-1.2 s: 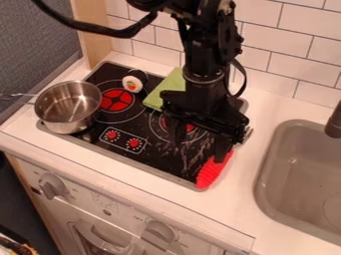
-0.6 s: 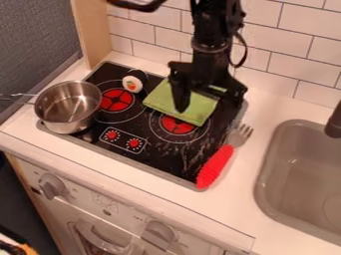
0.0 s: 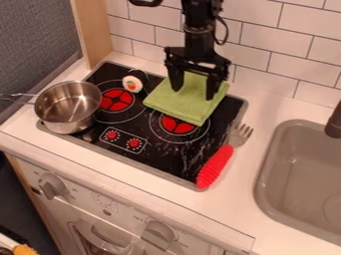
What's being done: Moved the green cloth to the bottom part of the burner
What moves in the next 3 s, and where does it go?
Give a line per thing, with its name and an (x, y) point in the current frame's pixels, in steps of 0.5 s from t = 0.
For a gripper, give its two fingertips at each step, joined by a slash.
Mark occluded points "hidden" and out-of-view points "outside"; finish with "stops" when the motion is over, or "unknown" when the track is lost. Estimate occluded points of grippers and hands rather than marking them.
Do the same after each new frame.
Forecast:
green cloth: (187, 96) (186, 98) (182, 106) (179, 115) (157, 145) (150, 154) (150, 154)
black robot gripper: (176, 90)/(209, 100) (170, 94)/(201, 103) (166, 105)/(197, 115) (162, 115)/(193, 126) (138, 145)/(172, 158) (128, 150)/(164, 163) (119, 132)/(159, 145)

